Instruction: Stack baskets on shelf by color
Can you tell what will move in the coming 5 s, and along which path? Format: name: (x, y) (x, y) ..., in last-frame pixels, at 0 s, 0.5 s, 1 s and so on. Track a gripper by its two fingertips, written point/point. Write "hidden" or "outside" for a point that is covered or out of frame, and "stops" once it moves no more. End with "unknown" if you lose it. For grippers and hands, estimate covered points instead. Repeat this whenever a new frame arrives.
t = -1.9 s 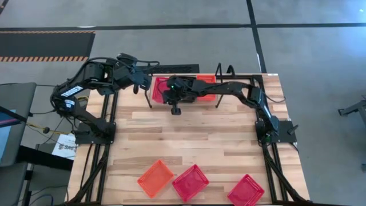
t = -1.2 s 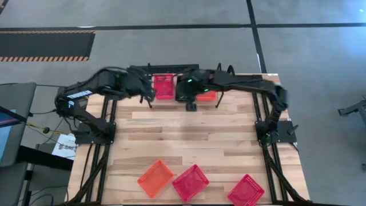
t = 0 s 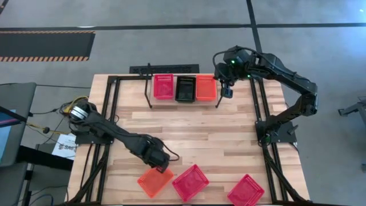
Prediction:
orange plastic basket: (156, 179) (159, 165) (163, 152) (169, 129) (177, 94) (185, 58) (190, 53) (191, 53) (190, 52) (191, 53) (194, 53)
robot's left gripper: (154, 161)/(155, 162) (152, 161)/(158, 165) (156, 158)/(156, 159) (167, 88)/(167, 88) (164, 55)/(164, 55) (178, 44)/(178, 44) (185, 39)/(185, 39) (185, 38)/(185, 38) (185, 37)/(185, 37) (188, 39)/(188, 39) (189, 45)/(189, 45)
robot's right gripper: (214, 79)/(214, 79) (218, 79)/(218, 79) (221, 80)/(221, 80) (222, 76)/(222, 76) (200, 76)/(200, 76) (202, 75)/(202, 75) (200, 72)/(201, 71) (197, 68)/(203, 65) (193, 69)/(200, 64) (195, 65)/(201, 60) (200, 58)/(207, 53)

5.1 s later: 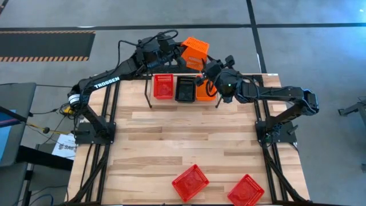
orange plastic basket: (195, 53) (196, 54) (198, 57) (200, 55) (207, 66) (209, 74) (207, 80) (205, 85) (204, 88) stops
robot's left gripper: (190, 46)/(190, 46) (187, 42)/(188, 43) (183, 49)/(190, 58) (173, 58)/(179, 67) (165, 78)/(173, 87) (166, 79)/(173, 88) (166, 78)/(173, 88) (167, 79)/(173, 90) (167, 79)/(173, 89) (166, 80)/(173, 90) (172, 110)/(176, 120)
robot's right gripper: (204, 56)/(209, 53) (206, 55)/(206, 54) (208, 53)/(208, 53) (210, 51)/(210, 50) (215, 60)/(215, 60) (209, 72)/(209, 72) (213, 79)/(213, 79) (213, 83)/(213, 83) (209, 83)/(212, 83) (206, 76)/(213, 75) (221, 89)/(225, 85)

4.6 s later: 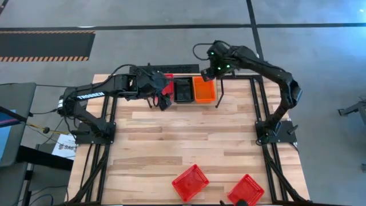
pink plastic basket: (246, 192) (246, 192) (246, 192) (246, 192) (246, 192) (246, 192) (230, 168) (210, 139) (193, 115) (190, 113) (190, 115)
robot's left gripper: (166, 83)/(172, 93) (173, 111)/(176, 122) (174, 112)/(177, 123) (177, 111)/(182, 122) (179, 115)/(183, 126) (180, 119)/(184, 129) (179, 115)/(185, 124) (188, 107)/(194, 118) (181, 101)/(188, 111) (179, 97)/(186, 107) (181, 100)/(181, 100)
robot's right gripper: (206, 77)/(213, 75) (223, 93)/(228, 89) (234, 137)/(238, 132) (251, 178)/(256, 173) (255, 189)/(260, 181) (249, 187)/(254, 180) (246, 160)/(246, 159) (224, 113)/(224, 113) (203, 100)/(203, 99) (198, 99)/(199, 99) (198, 112)/(199, 110)

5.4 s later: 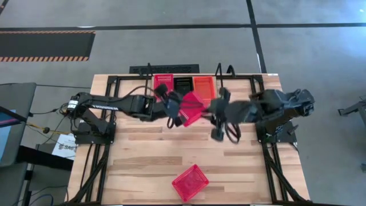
pink plastic basket: (190, 109) (168, 89) (164, 77) (164, 82) (165, 82) (163, 81) (163, 84) (164, 85) stops
robot's left gripper: (182, 98)/(182, 98) (158, 86)/(158, 86) (155, 76)/(155, 76) (154, 85)/(154, 85) (157, 86)/(157, 86) (154, 83)/(154, 83) (154, 85)/(154, 85) (155, 85)/(155, 85) (156, 85)/(157, 85) (153, 71)/(158, 71) (160, 85)/(165, 87)
robot's right gripper: (200, 118)/(201, 113) (216, 107)/(218, 101) (226, 91)/(226, 91) (239, 69)/(239, 69) (248, 66)/(248, 66) (249, 67)/(249, 67) (249, 68)/(249, 67) (249, 68)/(249, 67) (248, 69)/(248, 69) (248, 70)/(248, 69) (244, 81)/(244, 80)

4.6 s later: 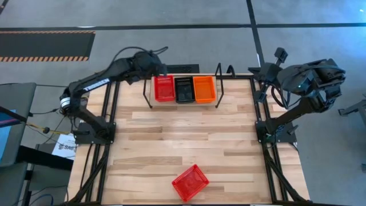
pink plastic basket: (190, 183) (190, 183) (190, 183) (190, 183) (190, 183) (191, 181) (197, 164) (194, 133) (188, 118) (190, 111) (196, 104)
robot's left gripper: (151, 68)/(156, 68) (159, 94)/(163, 97) (148, 114)/(152, 119) (147, 121)/(150, 127) (146, 123)/(150, 128) (147, 123)/(150, 129) (148, 121)/(151, 126) (159, 109)/(164, 113) (173, 98)/(178, 102) (175, 99)/(180, 102) (179, 95)/(184, 99)
robot's right gripper: (249, 69)/(249, 69) (241, 90)/(241, 90) (206, 138)/(207, 137) (197, 164)/(199, 160) (199, 175)/(202, 167) (199, 177)/(202, 171) (201, 153)/(201, 153) (203, 110)/(203, 109) (194, 106)/(194, 106) (192, 96)/(192, 96) (204, 89)/(204, 89)

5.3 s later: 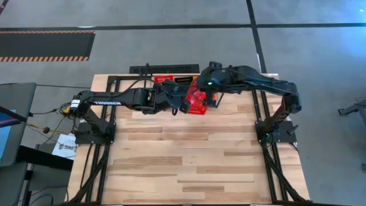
pink plastic basket: (197, 98) (188, 98) (192, 100) (194, 102) (196, 92) (182, 90) (169, 86) (168, 80) (166, 82) (164, 85) (163, 88)
robot's left gripper: (178, 90)/(185, 95) (179, 90)/(187, 95) (183, 92)/(188, 96) (188, 94)/(188, 94) (184, 88)/(184, 88) (172, 87)/(172, 87) (160, 86)/(160, 87) (157, 81)/(157, 81) (158, 87)/(158, 87) (154, 89)/(154, 89) (154, 89)/(155, 89)
robot's right gripper: (202, 84)/(202, 84) (192, 85)/(192, 85) (195, 88)/(195, 88) (197, 89)/(197, 86) (201, 74)/(204, 63) (215, 62)/(222, 50) (240, 62)/(247, 49) (242, 67)/(249, 55) stops

